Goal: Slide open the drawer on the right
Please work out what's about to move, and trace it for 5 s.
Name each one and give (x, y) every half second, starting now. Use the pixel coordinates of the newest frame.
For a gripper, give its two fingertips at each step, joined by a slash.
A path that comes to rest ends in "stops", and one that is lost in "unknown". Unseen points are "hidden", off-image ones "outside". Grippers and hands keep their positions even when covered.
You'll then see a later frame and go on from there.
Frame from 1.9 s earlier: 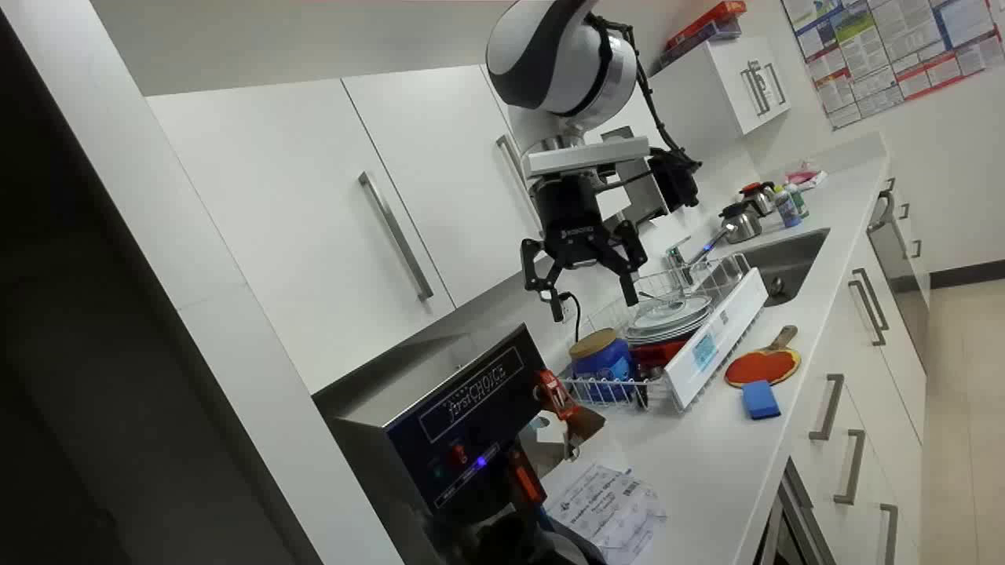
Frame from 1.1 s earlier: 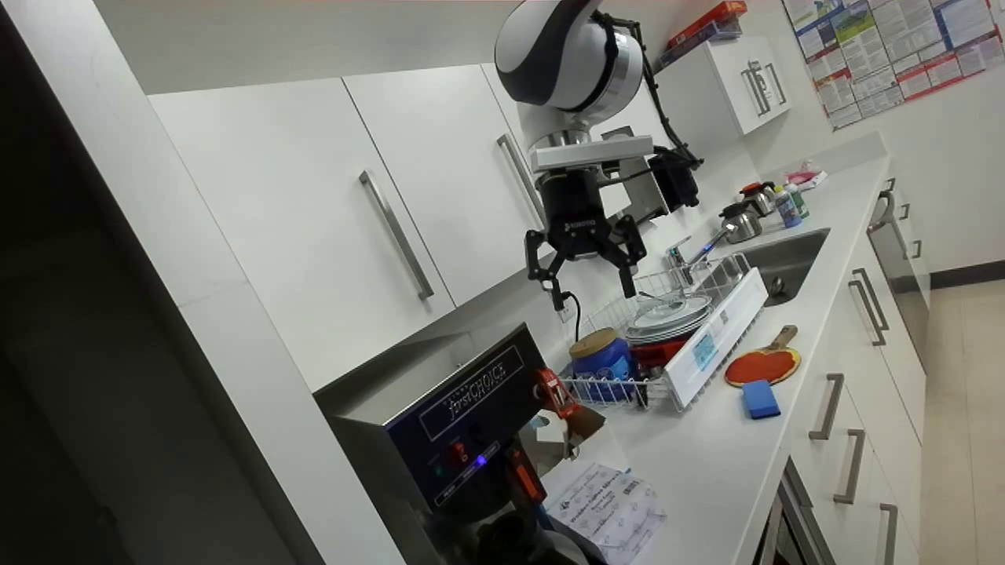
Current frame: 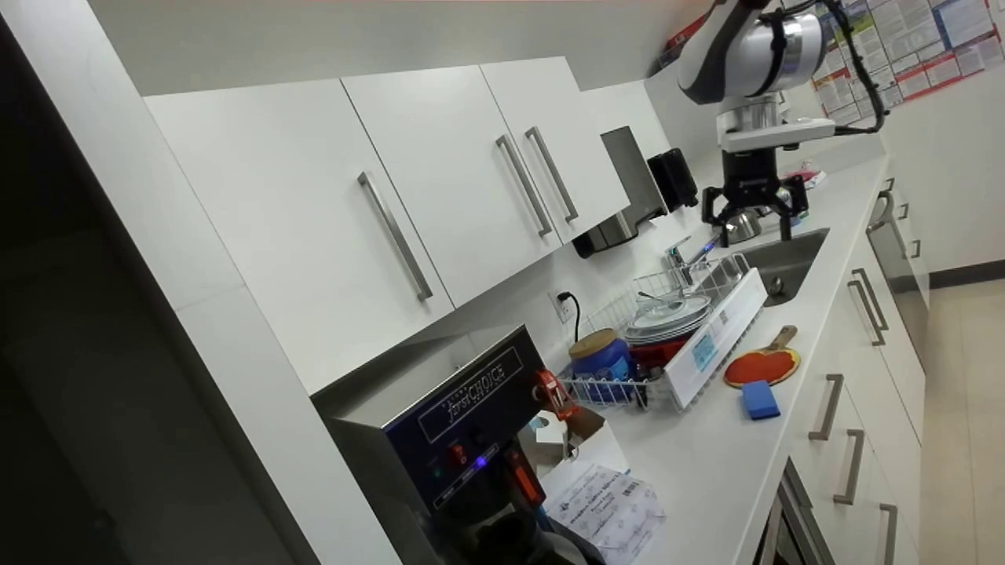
gripper: (780, 241)/(725, 247) (814, 248)/(757, 256) (840, 243)/(781, 248) (869, 258)/(816, 253) (869, 276)/(817, 270) (831, 296)/(786, 281) (844, 332)/(804, 310) (876, 362)/(834, 337) (873, 362)/(832, 338) (895, 383)/(855, 352) (896, 396)/(861, 363)

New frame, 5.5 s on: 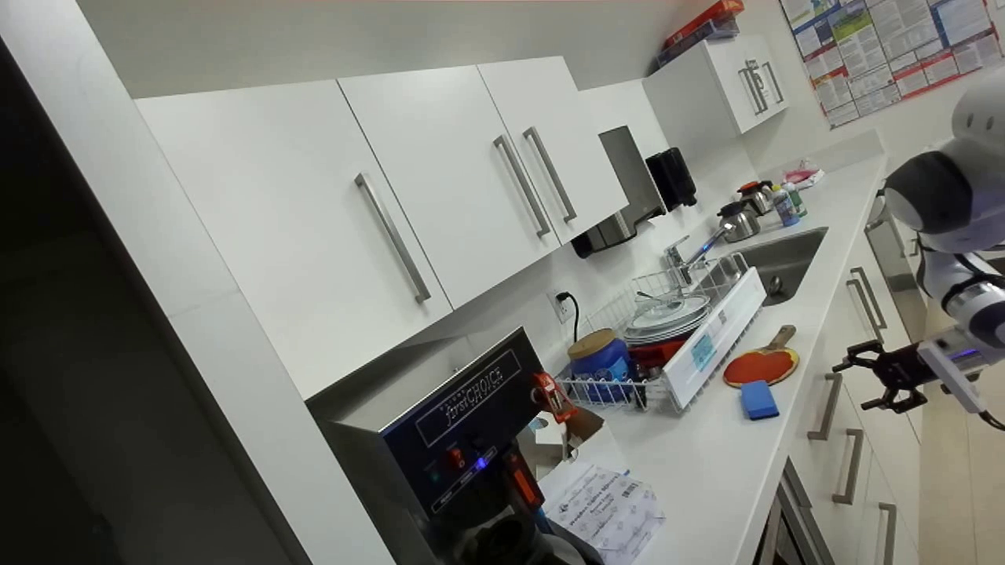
white-fronted wooden drawer: (817, 414) (817, 414) (817, 414) (818, 414) (826, 416) (855, 419) (885, 422) (900, 424) stops
gripper: (862, 406)/(834, 373) (846, 415)/(822, 382) (827, 409)/(816, 394) (823, 405)/(819, 398) (843, 404)/(840, 397) (898, 403)/(896, 395) (962, 403)/(959, 394) outside/(999, 387) outside outside outside/(955, 300)

